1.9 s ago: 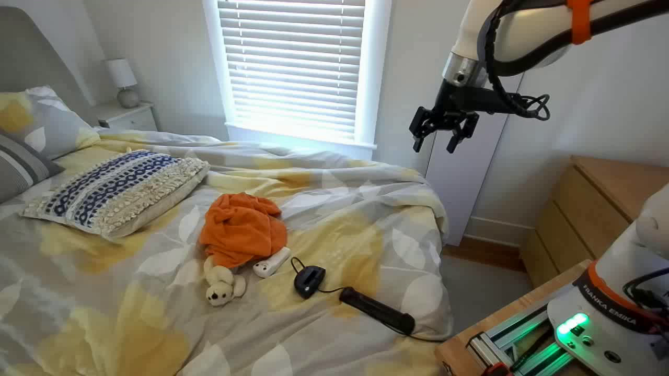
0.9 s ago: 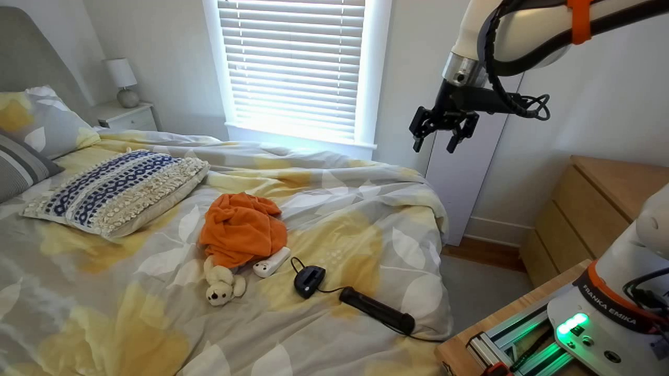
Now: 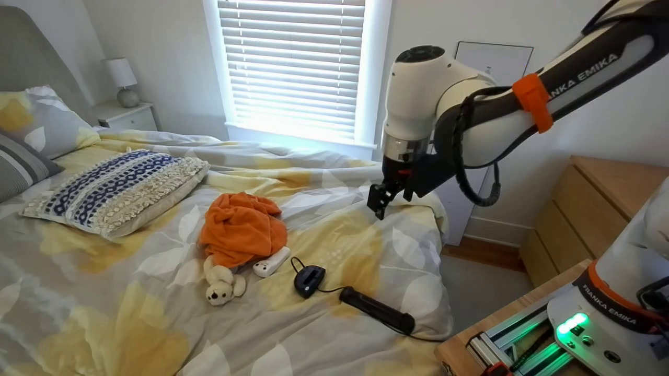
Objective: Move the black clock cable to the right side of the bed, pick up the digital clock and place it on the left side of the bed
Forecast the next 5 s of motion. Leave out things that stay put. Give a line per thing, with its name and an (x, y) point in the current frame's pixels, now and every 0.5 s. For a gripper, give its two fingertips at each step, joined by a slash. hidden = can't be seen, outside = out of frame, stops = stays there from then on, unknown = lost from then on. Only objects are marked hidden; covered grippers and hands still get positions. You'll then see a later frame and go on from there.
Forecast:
thin black clock cable: (358, 300) (358, 300) (358, 300) (358, 300) (358, 300) (358, 300) (358, 300) (358, 299) (354, 291) (351, 264) (355, 253)
gripper: (406, 199)/(381, 216) (375, 215)/(357, 233) (369, 224)/(351, 241) (360, 238)/(347, 256) (346, 261)/(338, 281) (339, 275)/(332, 296) (333, 284)/(329, 300) (331, 288)/(328, 296) (323, 283)/(323, 284) (313, 230)/(312, 231) (316, 223)/(316, 224)

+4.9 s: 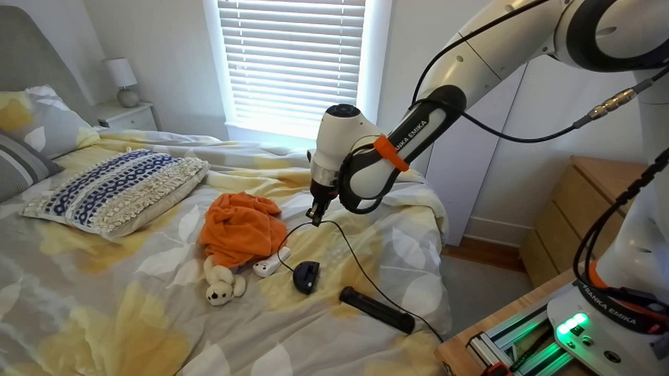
black digital clock: (305, 277) (307, 242) (336, 181) (344, 180) (365, 181) (382, 186) (387, 198) (393, 204) (401, 211) (402, 221) (400, 220)
thin black clock cable: (353, 257) (365, 230) (388, 217) (398, 214) (404, 215) (413, 217) (419, 213) (424, 204) (433, 204) (433, 210) (412, 213)
gripper: (316, 223)/(316, 224) (321, 180)/(321, 180) (351, 128)/(350, 128) (366, 112)/(365, 113) (377, 116)/(376, 116) (398, 123)/(397, 124) (409, 130)/(408, 131) (417, 134)/(417, 135) (428, 138)/(428, 138) (428, 159)/(427, 160) (392, 167)/(391, 167)

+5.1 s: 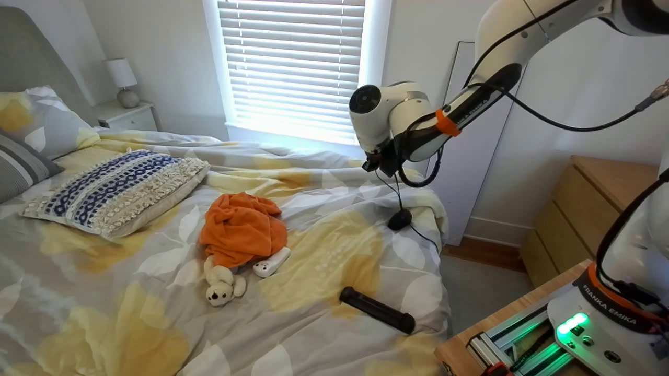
black digital clock: (399, 219) (387, 215) stops
thin black clock cable: (405, 214) (386, 220) (382, 227) (379, 234) stops
gripper: (381, 164)/(380, 165) (349, 173)/(348, 173) (340, 208)/(339, 208) (346, 203)/(335, 210) (372, 172)/(355, 187) (378, 176)/(362, 189) (395, 187)/(380, 198) (403, 192)/(385, 200) (402, 196)/(383, 202) (398, 205)/(376, 202) (401, 212)/(380, 206)

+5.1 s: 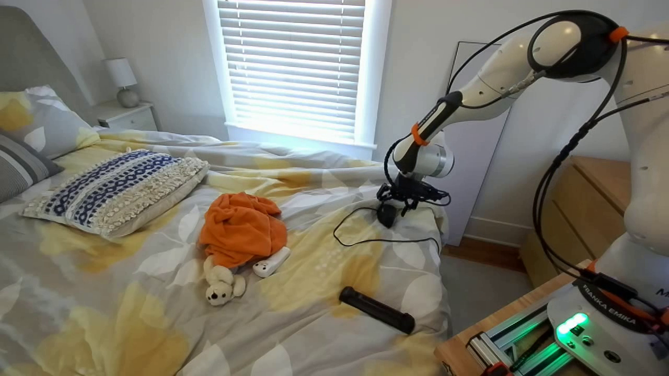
black digital clock: (386, 215) (386, 215) (389, 223) (392, 231) (395, 239) (395, 252) (395, 264) (387, 283) (369, 327) (352, 360) (342, 374)
thin black clock cable: (378, 239) (378, 239) (381, 247) (385, 255) (388, 263) (402, 271) (417, 278) (416, 290) (412, 315) (409, 325) (405, 324)
gripper: (401, 215)/(380, 209) (397, 220)/(377, 215) (391, 218)/(376, 214) (397, 222)/(380, 219) (404, 239)/(387, 244) (399, 257)/(386, 270) (399, 260)/(390, 275) (393, 275)/(387, 293) (369, 314)/(373, 340) (350, 348)/outside (331, 370)/outside

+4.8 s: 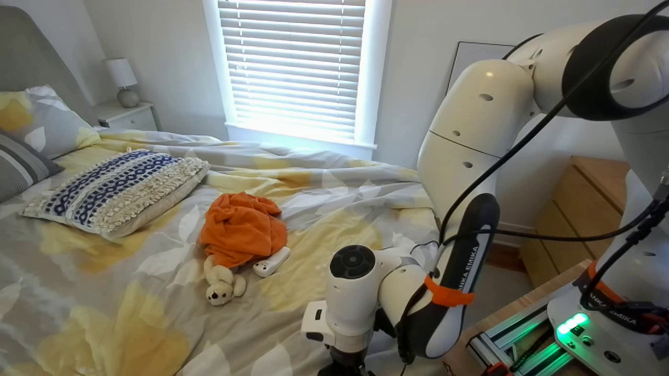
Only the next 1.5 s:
gripper: (338, 365)/outside (320, 355)/outside (317, 292)/(332, 323) (346, 255)/(349, 280)

